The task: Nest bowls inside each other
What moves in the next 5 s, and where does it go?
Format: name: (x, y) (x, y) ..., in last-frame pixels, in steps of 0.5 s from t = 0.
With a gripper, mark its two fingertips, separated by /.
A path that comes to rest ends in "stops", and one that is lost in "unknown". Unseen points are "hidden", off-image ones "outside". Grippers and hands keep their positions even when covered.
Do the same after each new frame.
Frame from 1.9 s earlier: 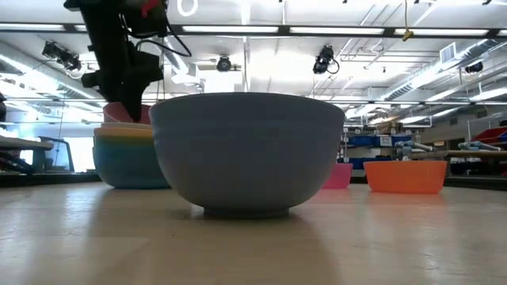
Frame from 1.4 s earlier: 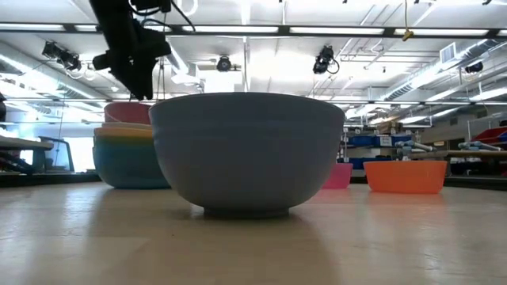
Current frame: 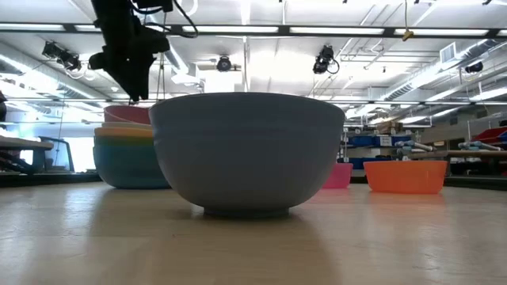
dark green bowl: hidden hidden hidden hidden hidden hidden hidden hidden hidden (213, 90) (188, 69)
robot's left gripper: (138, 100)/(146, 99) (139, 102)/(147, 101) (129, 113)/(137, 113) (150, 76)/(157, 74) (141, 31)/(145, 23) (139, 31)/(143, 23) (144, 35)/(148, 28) (144, 36)/(149, 29) (144, 36)/(149, 29) (144, 36)/(149, 30) (152, 30)/(158, 24)
robot's right gripper: outside outside outside (272, 24)/(274, 26) (229, 111)/(232, 112) (225, 127)/(230, 131) (219, 130)/(229, 137) (225, 167)/(233, 167) (233, 161)/(233, 161) (172, 35)/(172, 35) (165, 27)/(165, 27)

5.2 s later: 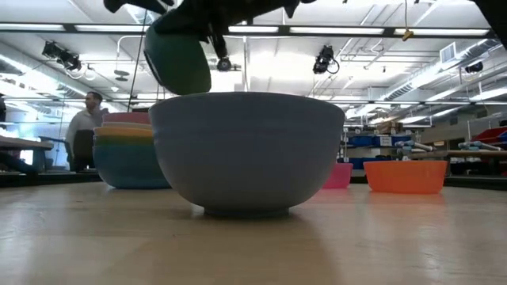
dark green bowl: (177, 60) (165, 77) (153, 93) (143, 106) (143, 107) (143, 107) (143, 108) (143, 108) (145, 118) stops
robot's left gripper: (167, 14)/(173, 6) (168, 8)/outside (167, 8)/outside (163, 13)/(169, 4) (161, 12)/(165, 1) (104, 49)/(108, 41) (102, 81)/(106, 76) (110, 81)/(116, 76) (113, 90)/(118, 86) (124, 69)/(129, 62) (127, 51)/(131, 43)
robot's right gripper: (158, 32)/(158, 32) (151, 62)/(151, 62) (143, 61)/(147, 69) (148, 51)/(154, 59) (160, 82)/(167, 88) (170, 81)/(177, 86) (171, 64)/(178, 70) (170, 63)/(177, 69) (170, 63)/(177, 69) (188, 82)/(194, 86) (274, 88)/(275, 97)

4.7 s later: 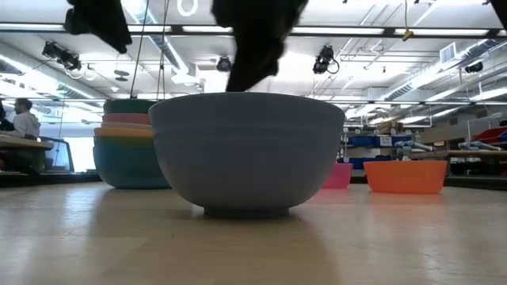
gray bowl: (246, 154) (246, 154) (251, 155) (256, 155) (245, 137) (202, 82) (179, 45) (171, 29) (161, 57) (155, 86) (152, 105)
robot's left gripper: (126, 53)/(131, 45) (128, 51)/(132, 43) (127, 49)/(131, 42) (128, 49)/(131, 42) (129, 49)/(133, 42) (130, 49)/(135, 42) (143, 27)/(149, 21) outside outside stops
robot's right gripper: (226, 94)/(229, 98) (273, 87)/(275, 99) (277, 119)/(283, 130) (276, 151)/(284, 159) (274, 162)/(275, 162) (207, 87)/(207, 88) (194, 62)/(194, 62) (191, 45)/(191, 45) (180, 72)/(180, 72) (175, 91)/(175, 91) (168, 92)/(172, 97)

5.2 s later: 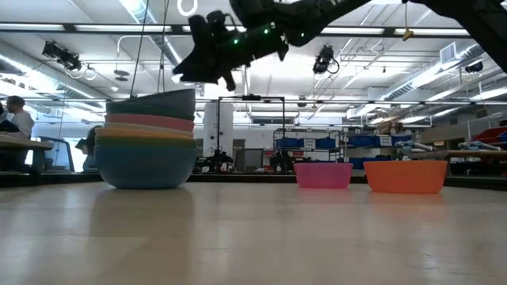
small magenta bowl: (323, 176) (323, 176) (323, 176) (323, 176) (322, 176) (322, 176) (322, 176) (322, 176) (322, 176) (308, 162) (253, 95)
robot's left gripper: outside outside (147, 3)/outside (146, 15)/(152, 9) stops
robot's right gripper: (173, 73)/(178, 79) (189, 67)/(194, 72) (287, 122)/(289, 121) (317, 149)/(321, 145) (314, 165)/(319, 162) (312, 165)/(318, 162) (284, 139)/(291, 139) (304, 155)/(311, 153) (311, 177)/(318, 174) (312, 175)/(312, 175) (240, 97)/(240, 97)

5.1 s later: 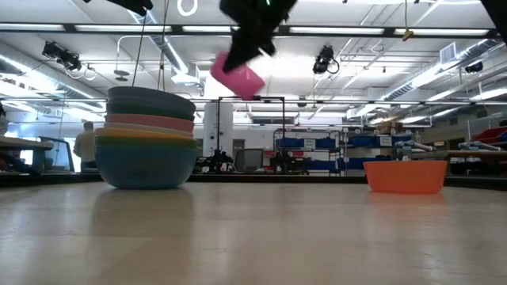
small magenta bowl: (237, 76) (204, 37) (192, 35) (183, 57) (171, 75) hidden hidden hidden hidden hidden hidden
small orange bowl: (405, 177) (405, 177) (405, 177) (405, 177) (405, 177) (405, 177) (405, 177) (405, 177) (405, 177) (405, 177) (389, 164)
robot's left gripper: (146, 14)/(152, 8) (146, 12)/(153, 7) (154, 2)/outside outside outside outside outside (153, 18)/(158, 10) (155, 21)/(161, 14) stops
robot's right gripper: (226, 75)/(226, 75) (192, 26)/(192, 26) (181, 22)/(181, 22) (173, 26)/(173, 26) (157, 70)/(157, 70) (154, 68)/(158, 73) (222, 99)/(226, 101) (355, 86)/(355, 86) (399, 139)/(398, 139) (401, 168)/(401, 167) (399, 177)/(399, 177)

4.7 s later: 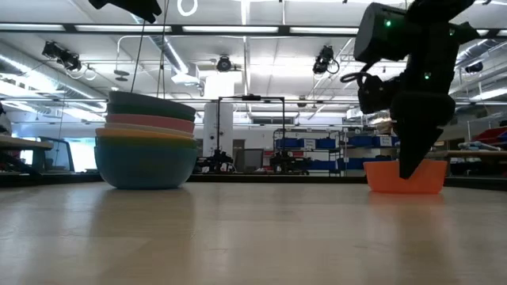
small orange bowl: (405, 177) (378, 155) (281, 100) (208, 74) (169, 94) hidden hidden hidden hidden hidden hidden
robot's left gripper: (155, 21)/(161, 14) (156, 21)/(161, 14) (156, 20)/(162, 14) (157, 20)/(162, 13) (158, 19)/(163, 12) (158, 18)/(164, 12) (158, 18)/(164, 12) (161, 14)/(167, 9) (165, 10)/(170, 4) outside outside
robot's right gripper: (402, 177)/(402, 176) (375, 158)/(375, 158) (256, 39)/(256, 39) (183, 45)/(183, 45) (153, 84)/(153, 84) (152, 94)/(154, 96) (179, 86)/(184, 87) (213, 20)/(215, 24) outside outside outside

